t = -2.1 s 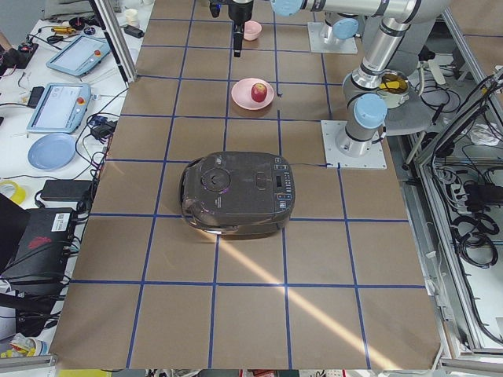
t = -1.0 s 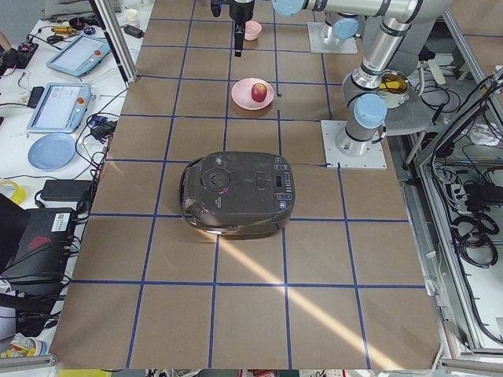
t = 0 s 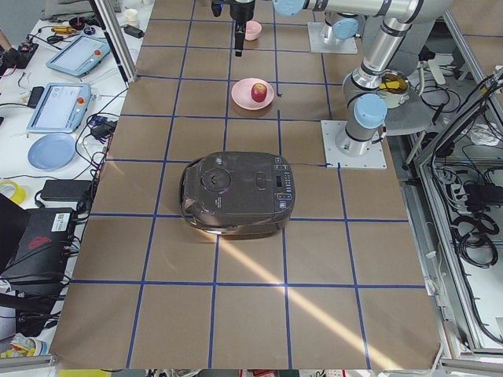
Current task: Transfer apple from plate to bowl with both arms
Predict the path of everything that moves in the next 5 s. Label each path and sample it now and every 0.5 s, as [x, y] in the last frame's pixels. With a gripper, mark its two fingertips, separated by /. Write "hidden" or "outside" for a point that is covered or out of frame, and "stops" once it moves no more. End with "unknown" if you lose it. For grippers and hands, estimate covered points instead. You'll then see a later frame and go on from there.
robot's left gripper: [238, 58]/[239, 41] [238, 58]/[240, 42] [238, 58]/[240, 42] [238, 58]/[240, 42] [238, 58]/[239, 41] [237, 58]/[239, 41] [236, 73]/[237, 57] [243, 84]/[241, 70] [252, 93]/[249, 80] [256, 97]/[253, 85] [257, 100]/[255, 88]
robot's right gripper: outside outside outside outside outside [250, 8]/outside [251, 22]/[250, 14] [254, 32]/[254, 24] [257, 35]/[256, 29] [255, 32]/[255, 31] [253, 29]/[253, 28]

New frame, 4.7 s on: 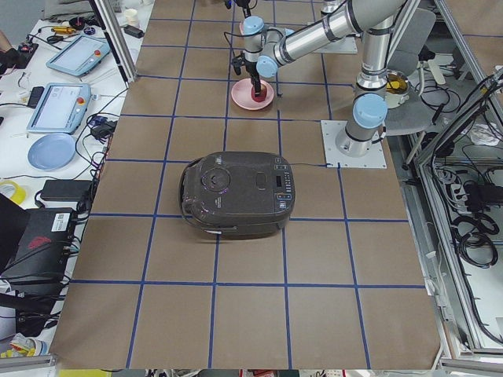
red apple: [259, 93] [259, 93] [253, 86] [248, 79] [244, 70] [244, 61] [244, 53] [244, 48] [244, 51] [245, 53] [246, 54]
small pink bowl: [251, 31] [247, 29] [248, 39] [249, 51] [249, 57] stops
robot's left gripper: [257, 98]/[253, 86] [258, 101]/[255, 89] [258, 102]/[256, 92] [249, 95]/[247, 85] [238, 77]/[236, 66] [241, 69]/[237, 59] [246, 61]/[240, 52] [247, 57]/[240, 48] [251, 58]/[243, 49] [251, 60]/[244, 50] [249, 56]/[242, 44]
robot's right gripper: [254, 31]/[254, 30] [252, 30]/[252, 30] [253, 44]/[253, 44] [255, 57]/[255, 57] [251, 56]/[251, 54] [243, 40]/[246, 32] [239, 10]/[244, 3] [236, 3]/outside outside outside outside

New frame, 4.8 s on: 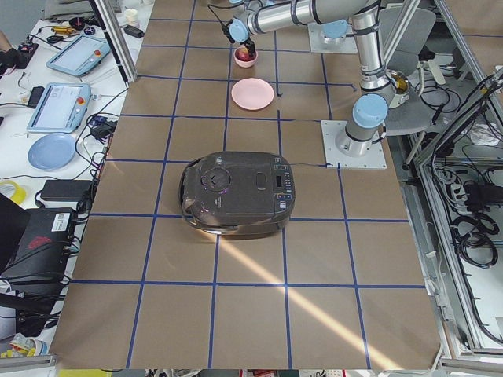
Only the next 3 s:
robot's left gripper: [251, 59]/[243, 48] [249, 47]/[242, 34] [259, 31]/[257, 17] [246, 47]/[247, 32] [228, 55]/[230, 40] stops

